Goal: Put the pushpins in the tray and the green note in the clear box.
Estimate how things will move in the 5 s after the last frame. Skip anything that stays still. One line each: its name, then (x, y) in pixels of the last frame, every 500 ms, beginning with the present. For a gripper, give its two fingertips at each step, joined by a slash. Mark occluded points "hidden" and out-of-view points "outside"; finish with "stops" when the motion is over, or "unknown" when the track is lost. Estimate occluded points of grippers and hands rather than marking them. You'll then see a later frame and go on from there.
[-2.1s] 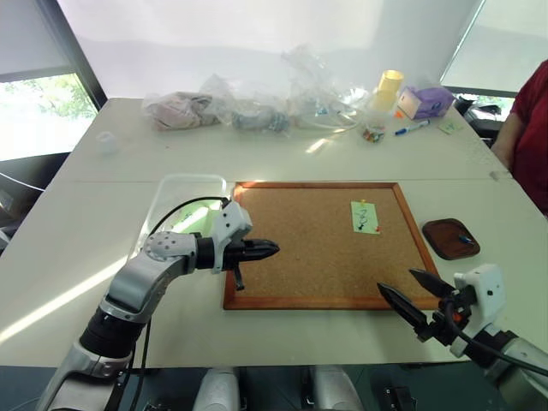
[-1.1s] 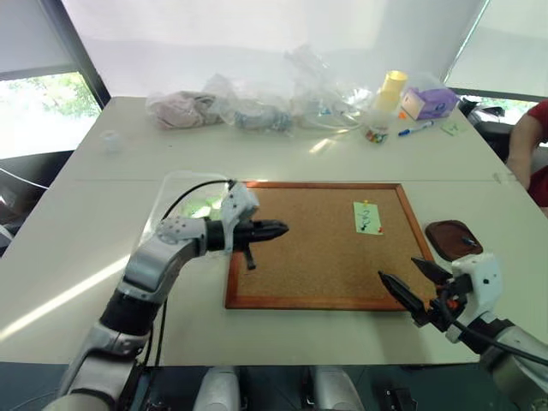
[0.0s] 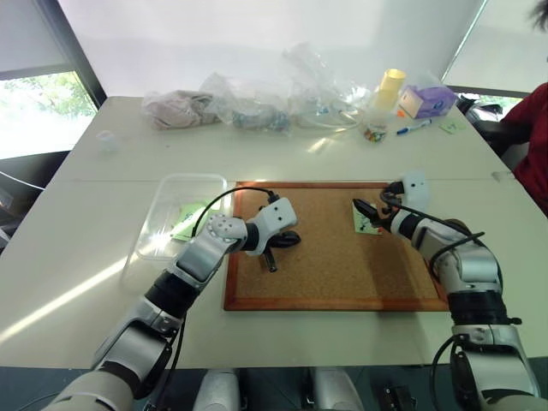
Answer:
yellow pushpin: (364, 202) (364, 202) (366, 200) (383, 182) hidden hidden (463, 242) stops
right gripper: (353, 199)/(383, 193) (360, 199)/(368, 199) (363, 196)/(368, 197) (379, 180)/(384, 179) (449, 223)/(453, 223) (447, 227)/(465, 229) (421, 223)/(454, 223) (380, 222)/(415, 219) (372, 226)/(394, 224) (377, 228)/(384, 228) (377, 228)/(382, 228)

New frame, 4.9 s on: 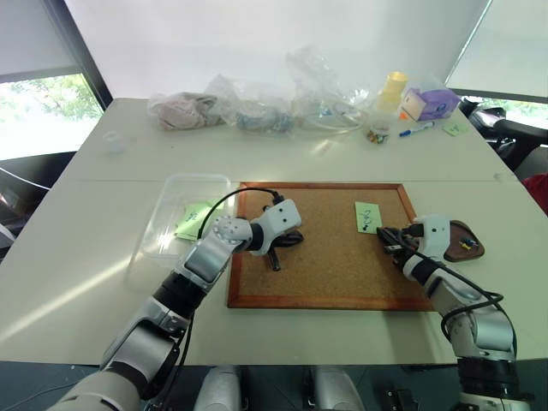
yellow pushpin: (465, 246) (465, 246) hidden hidden hidden hidden (449, 243) (449, 243) (449, 243) (451, 242) hidden
green note: (369, 218) (369, 218) (369, 218) (368, 218) (368, 218) (368, 218) (368, 218) (368, 218) (375, 211) (383, 197) (392, 180)
left gripper: (304, 240)/(302, 237) (304, 240)/(302, 237) (304, 239)/(302, 237) (303, 239)/(302, 237) (303, 239)/(301, 237) (303, 239)/(301, 237) (304, 239)/(302, 237) (303, 239)/(301, 237) (303, 239)/(301, 237) (315, 218)/(312, 218) (364, 179)/(356, 184)
right gripper: (377, 229)/(382, 228) (378, 228)/(383, 228) (402, 229)/(407, 229) (426, 230)/(431, 230) (439, 230)/(466, 229) (428, 206)/(470, 208) (352, 218)/(384, 214) (360, 222)/(365, 222) (367, 213)/(372, 213) (375, 201)/(379, 200) (383, 185)/(388, 183)

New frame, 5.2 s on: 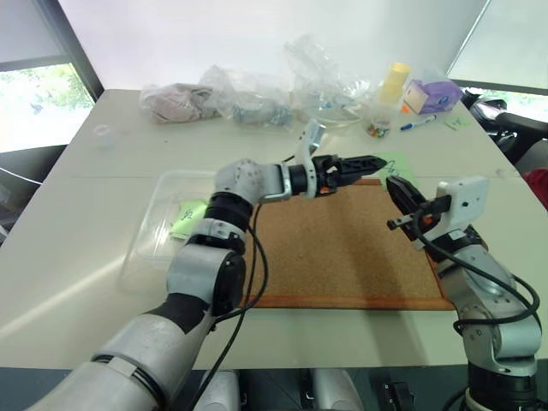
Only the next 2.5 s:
green note: (396, 172) (382, 175) (363, 184) (340, 227) (333, 185) (326, 144)
left gripper: (387, 162)/(377, 170) (391, 166)/(382, 172) (371, 179)/(368, 180) (348, 223)/(346, 225) (342, 182)/(339, 184) (335, 140)/(332, 142)
right gripper: (386, 178)/(391, 176) (379, 177)/(384, 176) (405, 182)/(409, 181) (467, 230)/(472, 229) (440, 213)/(463, 210) (413, 195)/(454, 191)

